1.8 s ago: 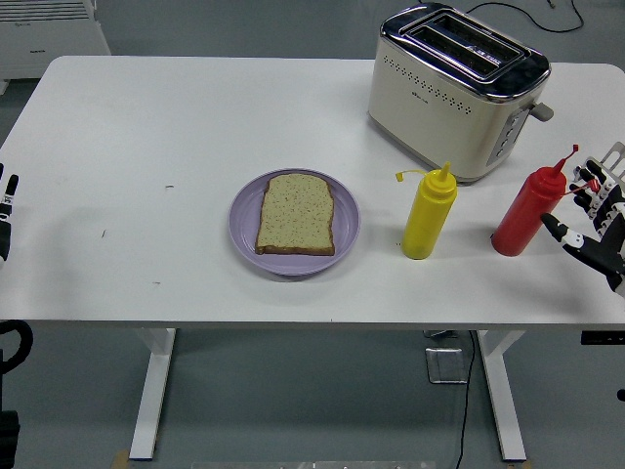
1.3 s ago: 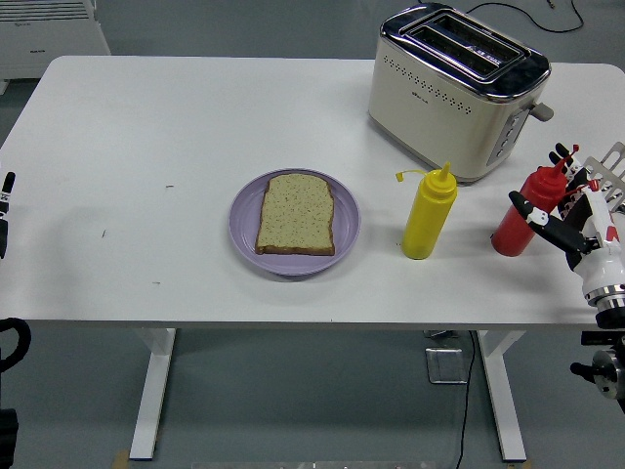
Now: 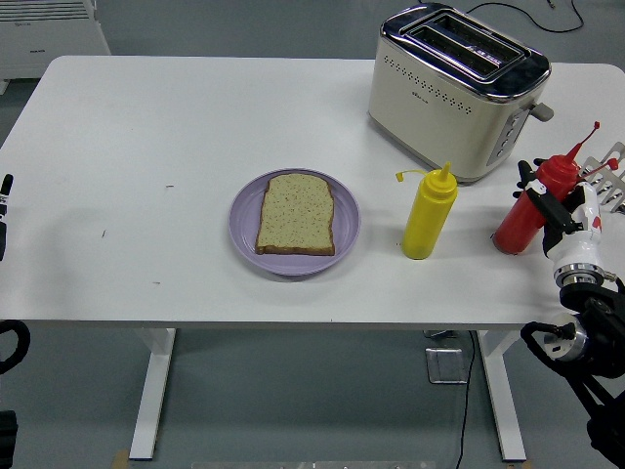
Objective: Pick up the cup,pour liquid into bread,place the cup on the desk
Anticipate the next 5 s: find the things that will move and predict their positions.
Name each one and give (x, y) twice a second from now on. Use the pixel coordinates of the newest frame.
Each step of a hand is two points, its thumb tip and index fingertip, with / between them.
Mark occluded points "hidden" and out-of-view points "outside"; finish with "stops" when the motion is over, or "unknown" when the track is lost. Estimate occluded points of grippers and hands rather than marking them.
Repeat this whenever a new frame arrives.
red squeeze bottle: (538, 202) (564, 187) (582, 93) (502, 39) (401, 63) (417, 42) (425, 16) (417, 30) (488, 21) (580, 5) (606, 65)
right robot hand: (522, 164)/(537, 161) (557, 136)/(569, 141) (560, 46)/(576, 47) (451, 18)/(467, 6) (347, 87)/(346, 53) (363, 81)/(352, 33) (370, 56)/(358, 8) (365, 67)/(351, 19) outside outside (617, 19)/(623, 24)

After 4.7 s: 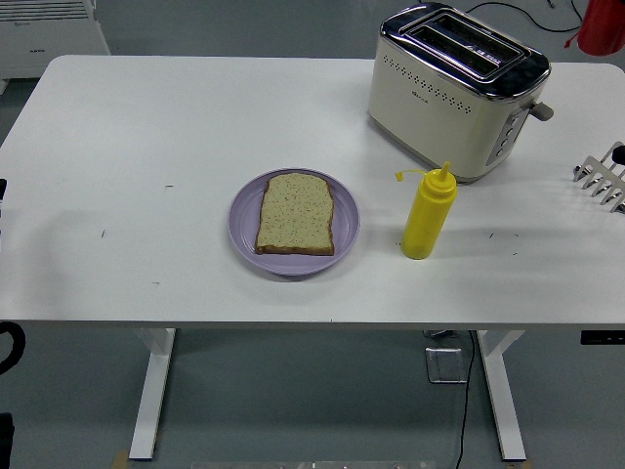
red squeeze bottle: (607, 14) (605, 100) (588, 159) (574, 183) (564, 200) (560, 209) stops
left robot hand: (3, 181)/(0, 169) (5, 181)/(0, 169) (10, 181)/(0, 169) (13, 183)/(1, 171) (12, 183)/(0, 173) (11, 181)/(0, 171) (10, 180)/(0, 169) (10, 178)/(0, 166) stops
right robot hand: outside (617, 19)/(623, 24) (565, 114)/(585, 112) (554, 139)/(573, 138) (547, 158)/(563, 157) (543, 175)/(558, 163) (540, 190)/(578, 158) (554, 219)/(603, 175) outside outside outside

